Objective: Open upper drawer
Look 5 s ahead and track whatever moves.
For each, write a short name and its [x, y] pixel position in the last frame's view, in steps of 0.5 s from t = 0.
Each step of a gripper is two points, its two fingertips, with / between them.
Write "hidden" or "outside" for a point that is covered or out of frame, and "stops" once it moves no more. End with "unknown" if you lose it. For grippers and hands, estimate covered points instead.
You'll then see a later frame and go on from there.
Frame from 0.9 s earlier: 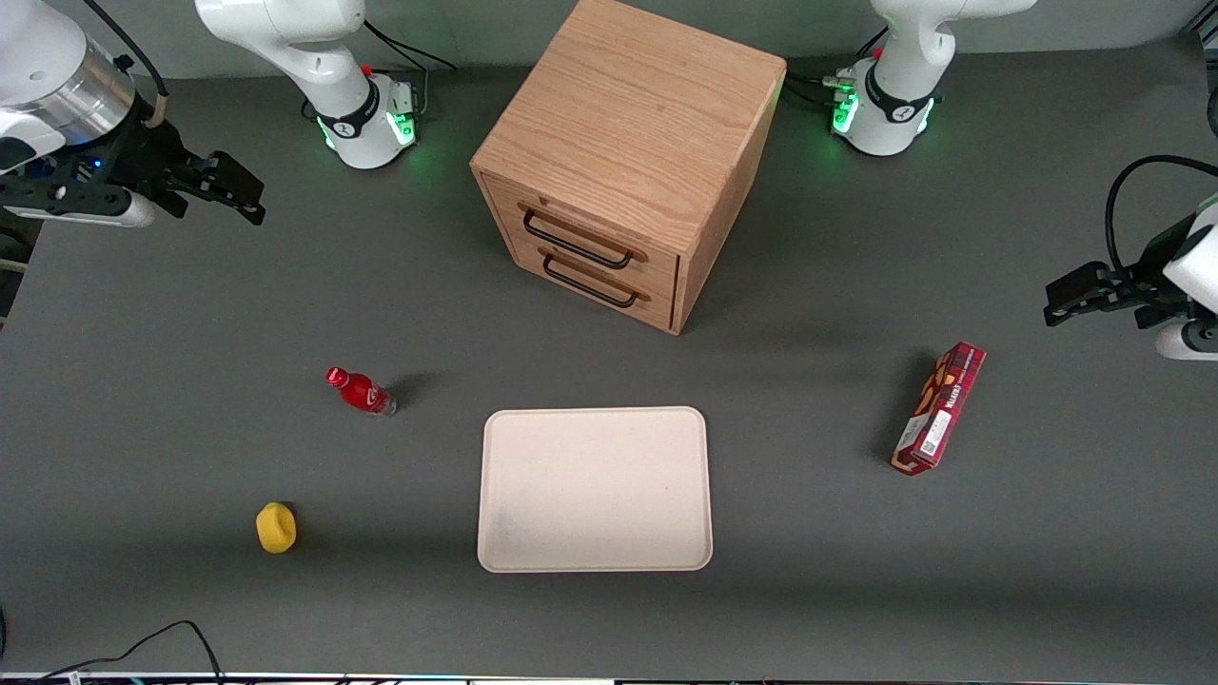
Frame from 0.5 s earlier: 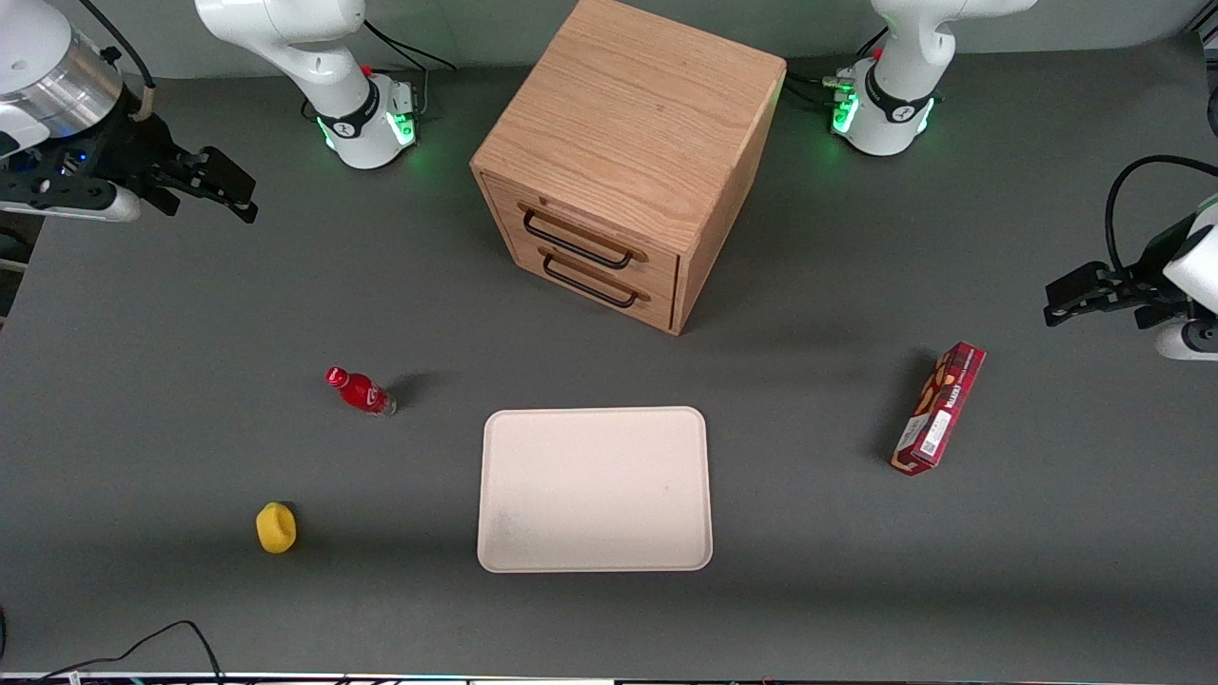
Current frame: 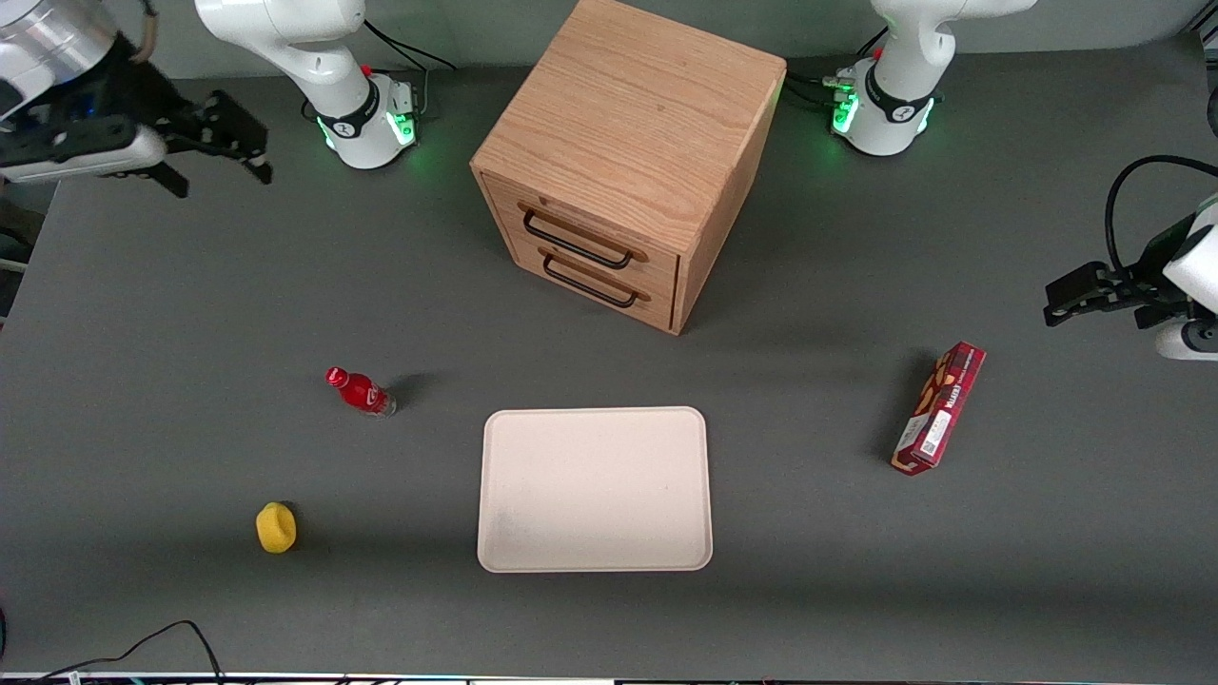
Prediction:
wooden upper drawer with black handle: [619, 166] [619, 166] [619, 166] [619, 166] [619, 166] [619, 166] [598, 205] [582, 233] [570, 255] [559, 274] [549, 292]
gripper: [189, 193]/[266, 182] [396, 197]/[464, 158] [505, 263]/[548, 211] [553, 288]/[585, 235] [563, 293]/[593, 243] [560, 302]/[591, 253] [540, 349]/[573, 302] [518, 377]/[551, 329] [491, 397]/[524, 348] [475, 417]/[507, 367] [464, 436]/[498, 387]

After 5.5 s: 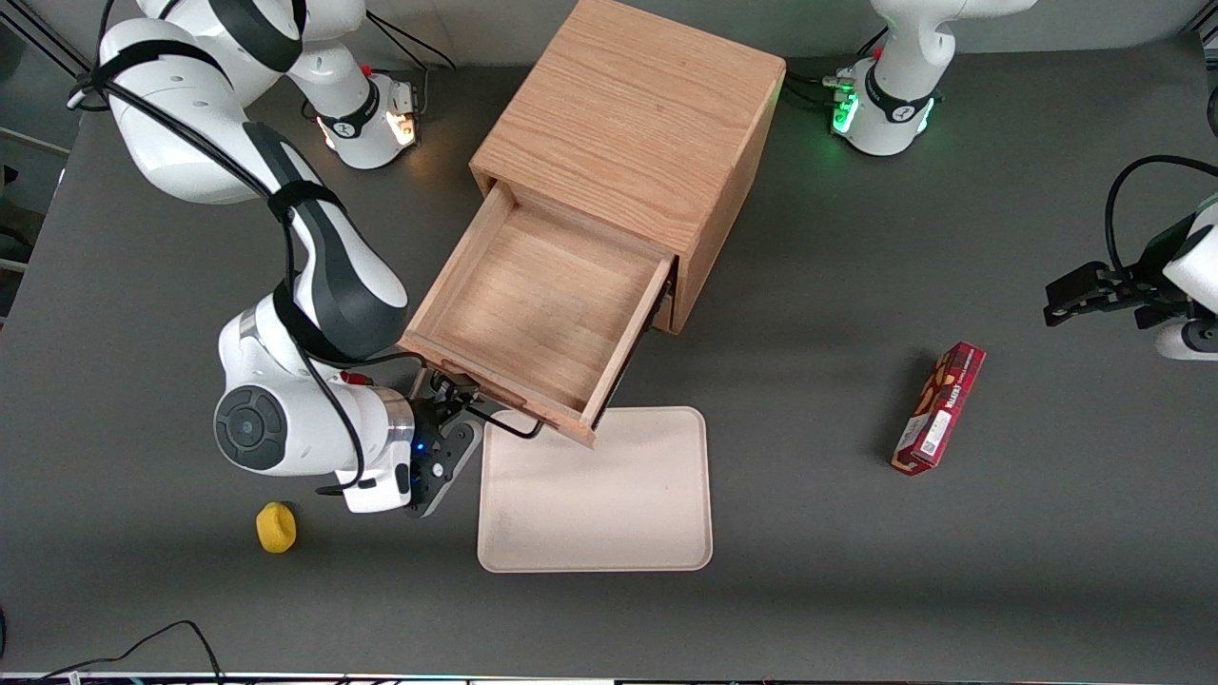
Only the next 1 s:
gripper: [444, 453]/[478, 402] [434, 416]/[470, 354] [328, 276]/[406, 231]

